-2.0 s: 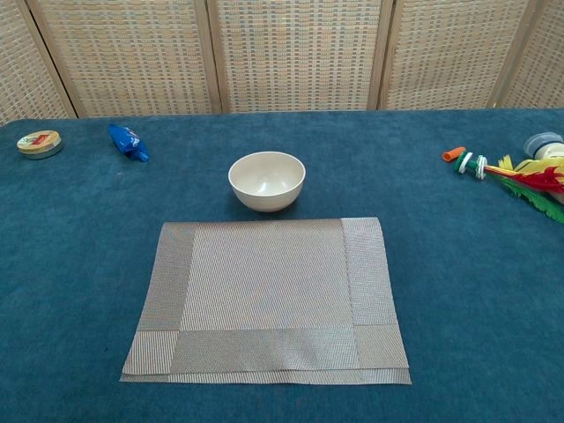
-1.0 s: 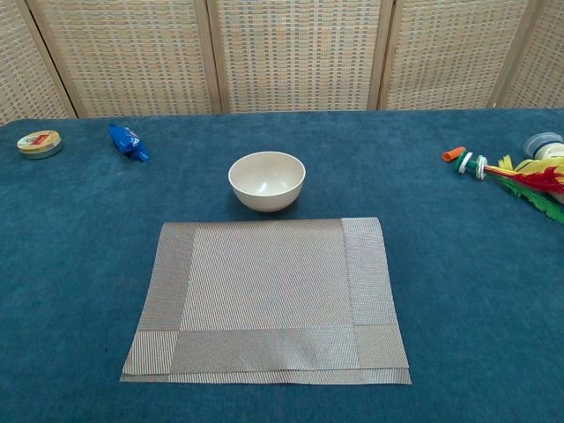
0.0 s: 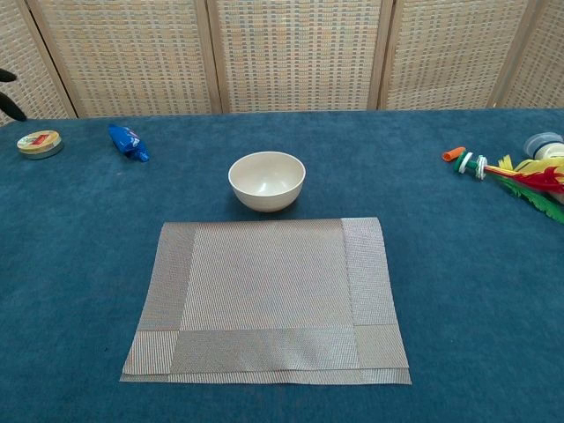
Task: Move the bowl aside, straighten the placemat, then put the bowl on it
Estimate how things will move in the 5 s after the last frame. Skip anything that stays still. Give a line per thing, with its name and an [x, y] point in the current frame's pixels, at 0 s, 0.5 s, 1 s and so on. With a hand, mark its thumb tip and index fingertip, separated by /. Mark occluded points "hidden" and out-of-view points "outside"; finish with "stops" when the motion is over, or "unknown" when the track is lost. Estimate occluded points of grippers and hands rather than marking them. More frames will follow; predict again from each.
cream bowl: [267, 181] [267, 181] [267, 181] [267, 181] [261, 174] [210, 162] [107, 158] [36, 185] [20, 208] [8, 158] [2, 176]
left robot hand: [0, 185]/[25, 120] [127, 184]/[158, 134] [204, 195]/[227, 160] [237, 204]/[252, 180] [241, 206]/[243, 189] [191, 196]/[185, 183] [89, 191]/[79, 179] [19, 211]/[16, 200] [0, 234]/[4, 226] [0, 187]/[1, 175] [0, 197]/[6, 151]

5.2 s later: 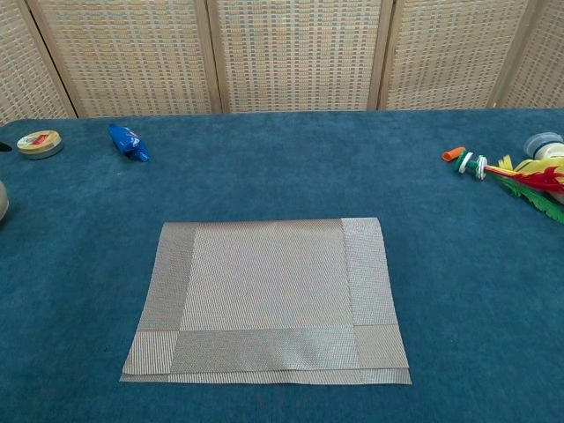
left robot hand: [0, 216]/[11, 149] [4, 209]/[43, 136] [39, 270]/[78, 219] [76, 336]/[98, 309] [107, 360]/[122, 341] [122, 372]/[137, 355] [122, 374]/[137, 357] [121, 373]/[136, 356] [138, 363]/[149, 354] [142, 356]/[145, 352] [164, 267]/[166, 262]

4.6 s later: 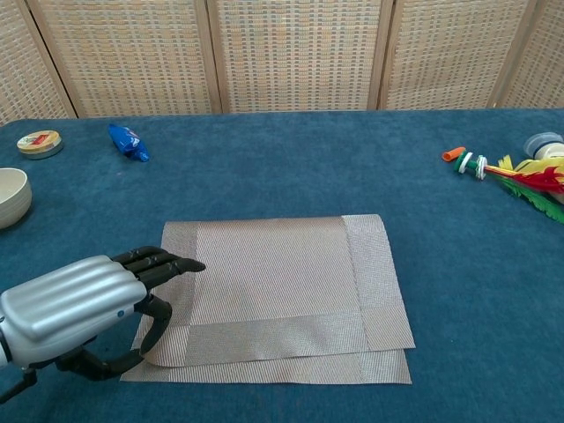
beige woven placemat: [271, 300] [266, 291] [264, 270] [271, 246] [270, 264] [270, 271] stops
left robot hand: [142, 355]/[144, 352] [170, 245]/[172, 240] [194, 139]/[195, 133] [192, 108]/[192, 104] [171, 119]/[186, 77] [107, 147]/[134, 81] outside outside outside outside outside
right robot hand: outside outside outside outside outside outside outside outside [466, 274]/[412, 159] [402, 336]/[346, 224] [387, 372]/[337, 263]

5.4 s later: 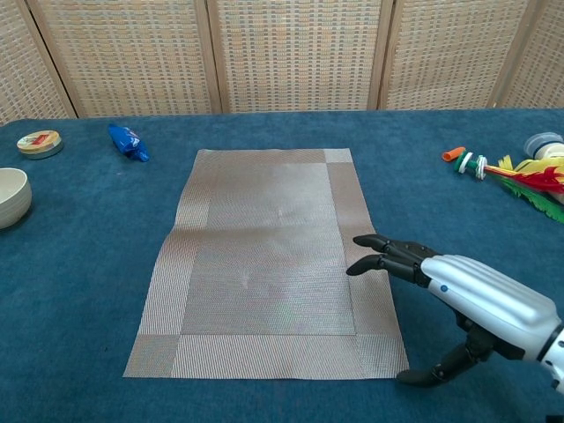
beige woven placemat: [270, 271] [270, 271] [267, 266] [267, 264] [266, 262] [265, 261] [286, 271] [319, 286] [362, 293] [396, 280] [403, 260]
right robot hand: [398, 377]/[348, 272] [405, 385]/[355, 283] [390, 350]/[350, 268] [373, 342]/[343, 280] [371, 323]/[364, 302] [371, 315]/[369, 305] [413, 320]/[408, 309] [464, 327]/[457, 314] [522, 317]/[511, 304] [557, 274]/[548, 259] [550, 210]/[542, 199]

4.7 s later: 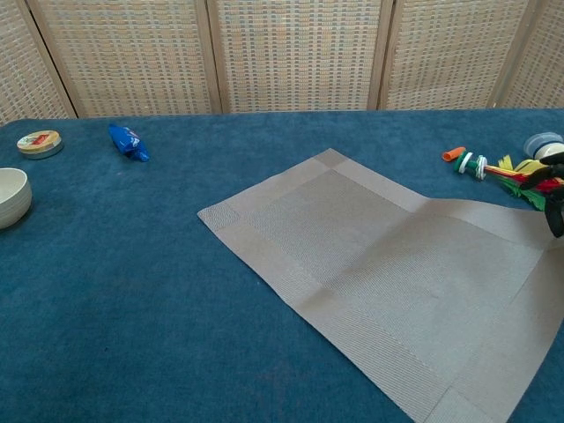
beige woven placemat: [406, 271] [401, 252] [400, 254] [397, 256] [397, 256] [397, 256] [397, 256] [397, 256] [399, 256] [400, 257] [394, 257]
left robot hand: outside outside outside outside [93, 211]/[135, 140] [141, 218]/[184, 158] [180, 234]/[223, 178] [199, 240]/[244, 189] [233, 230]/[269, 195] [230, 231]/[243, 214] [217, 228]/[214, 222]
right robot hand: [562, 250]/[558, 235] [540, 182]/[531, 174] [561, 182]/[525, 126] outside outside outside outside outside outside outside outside

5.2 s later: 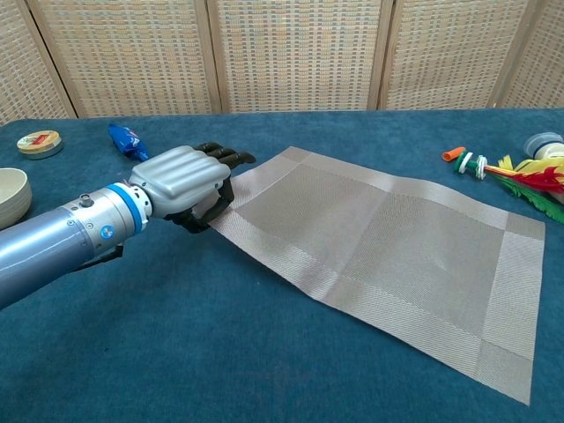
beige woven placemat: [389, 256] [350, 262] [311, 288] [289, 315] [287, 326] [289, 328] [291, 330] [285, 330] stops
left robot hand: [209, 225]/[202, 221] [169, 232]/[160, 229] [121, 280]/[110, 277] [87, 348]/[75, 343] [79, 385]/[66, 378] [81, 402]/[67, 395] [85, 410]/[67, 403] [78, 421]/[71, 398] [40, 394]/[142, 303] [6, 331]/[77, 231] [0, 282]/[23, 185]

